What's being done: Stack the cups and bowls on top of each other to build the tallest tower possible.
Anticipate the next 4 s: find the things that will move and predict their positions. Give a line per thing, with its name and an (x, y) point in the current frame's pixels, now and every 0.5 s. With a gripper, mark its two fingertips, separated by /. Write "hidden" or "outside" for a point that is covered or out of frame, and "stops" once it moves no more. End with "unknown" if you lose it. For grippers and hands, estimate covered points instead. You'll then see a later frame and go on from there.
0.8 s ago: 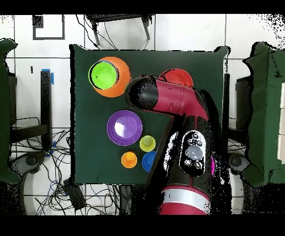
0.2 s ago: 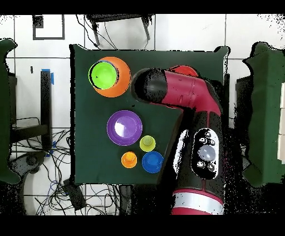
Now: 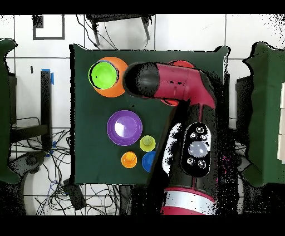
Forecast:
red bowl: (177, 83) (160, 76) (144, 68) (131, 60) (127, 63) (125, 70) (122, 89) (114, 98) (107, 99)
gripper: (160, 74)/(160, 74) (139, 73)/(139, 73) (118, 62)/(118, 62) (107, 57)/(107, 57) (104, 63)/(104, 63) (103, 71)/(103, 71) (102, 89)/(102, 89) (93, 95)/(93, 95) (84, 94)/(84, 94)

